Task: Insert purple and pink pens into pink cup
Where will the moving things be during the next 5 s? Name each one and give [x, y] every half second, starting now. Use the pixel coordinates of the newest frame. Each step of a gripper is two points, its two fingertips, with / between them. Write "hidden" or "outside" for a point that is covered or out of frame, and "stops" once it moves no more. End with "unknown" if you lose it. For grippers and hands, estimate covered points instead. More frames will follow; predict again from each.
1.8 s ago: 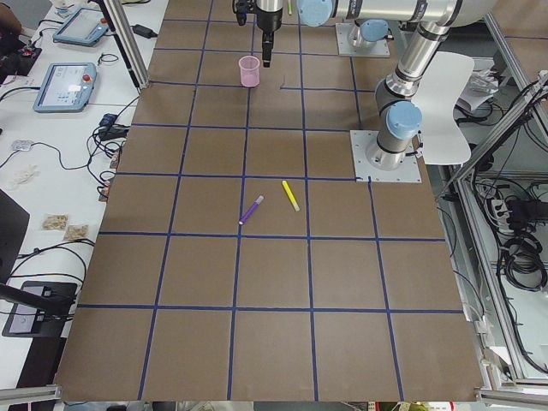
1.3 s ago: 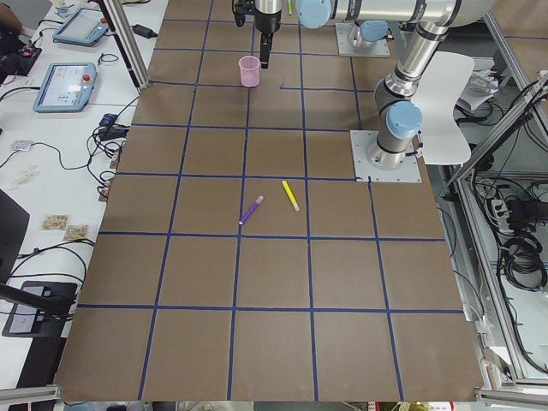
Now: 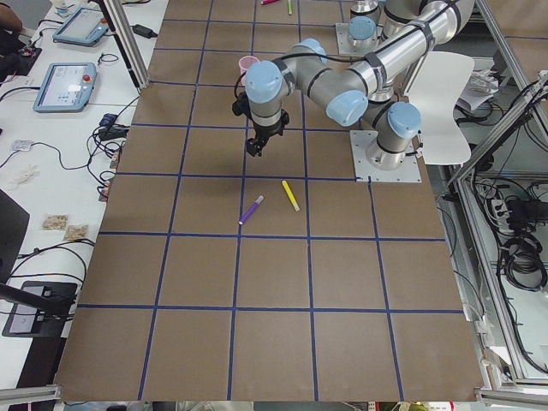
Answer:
purple pen: [251, 210] [251, 210] [251, 210] [251, 210] hidden hidden hidden hidden [251, 175] [255, 132] [259, 89]
robot's left gripper: [260, 157]/[279, 138] [250, 191]/[275, 182] [242, 206]/[266, 211] [244, 207]/[266, 216] [245, 208]/[266, 217] [245, 206]/[262, 214] [252, 209]/[255, 210] [250, 201]/[252, 201] [250, 160]/[252, 160] [252, 114]/[254, 113] [258, 87]/[259, 85]
robot's right gripper: outside outside [270, 3]/outside [268, 5]/outside [267, 6]/[263, 1] [267, 6]/[263, 2] [264, 3]/[263, 2] outside outside [223, 15]/[221, 13] [230, 35]/[229, 32]

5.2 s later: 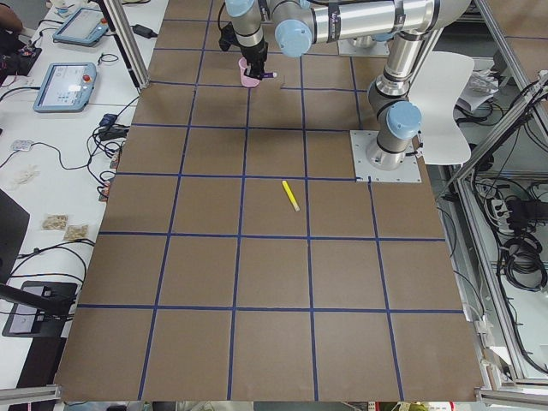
purple pen: [260, 75] [260, 69] [260, 62] [258, 56] [256, 54] hidden hidden hidden hidden [252, 68] [252, 68]
robot's left gripper: [260, 80]/[261, 78] [262, 67]/[262, 65] [266, 56]/[265, 54] [265, 52]/[264, 51] [261, 45]/[259, 44] [254, 49]/[253, 48] [256, 56]/[253, 53] [260, 58]/[244, 46] [252, 49]/[237, 33] [258, 61]/[250, 42] [263, 59]/[264, 41]
robot's right gripper: [232, 38]/[230, 36] [238, 48]/[236, 47] [238, 54]/[236, 52] [234, 51]/[230, 43] [225, 33]/[222, 24] [238, 18]/[236, 8] [242, 10]/outside [239, 4]/outside outside outside outside

